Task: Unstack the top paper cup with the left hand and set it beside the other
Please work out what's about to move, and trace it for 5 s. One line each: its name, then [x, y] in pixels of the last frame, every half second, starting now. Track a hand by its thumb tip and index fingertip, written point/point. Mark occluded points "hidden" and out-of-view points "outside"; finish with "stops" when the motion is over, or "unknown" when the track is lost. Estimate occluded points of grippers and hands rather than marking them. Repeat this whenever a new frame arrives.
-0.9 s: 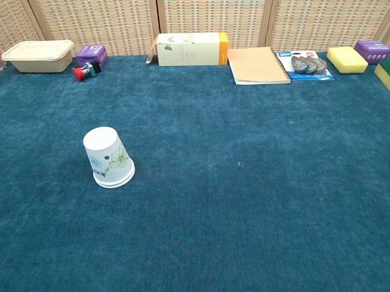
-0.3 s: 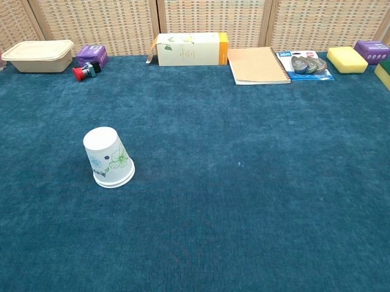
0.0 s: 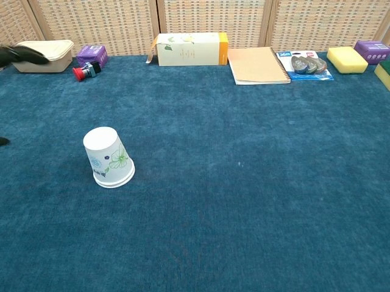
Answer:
white paper cup with green flower: [109, 156] [109, 156] [109, 156] [109, 156] [105, 150] [91, 127] [55, 100] [52, 121] [64, 144] [68, 146] [71, 149]
left robot hand: [9, 141]/[48, 61] [87, 165]/[127, 104] [96, 164]/[133, 115] [97, 160]/[123, 128] [92, 152]/[115, 127] [76, 128]/[100, 103] [36, 99]/[61, 73] [34, 121]/[58, 96] [50, 145]/[71, 122] [56, 147]/[78, 124] [55, 143]/[82, 100]

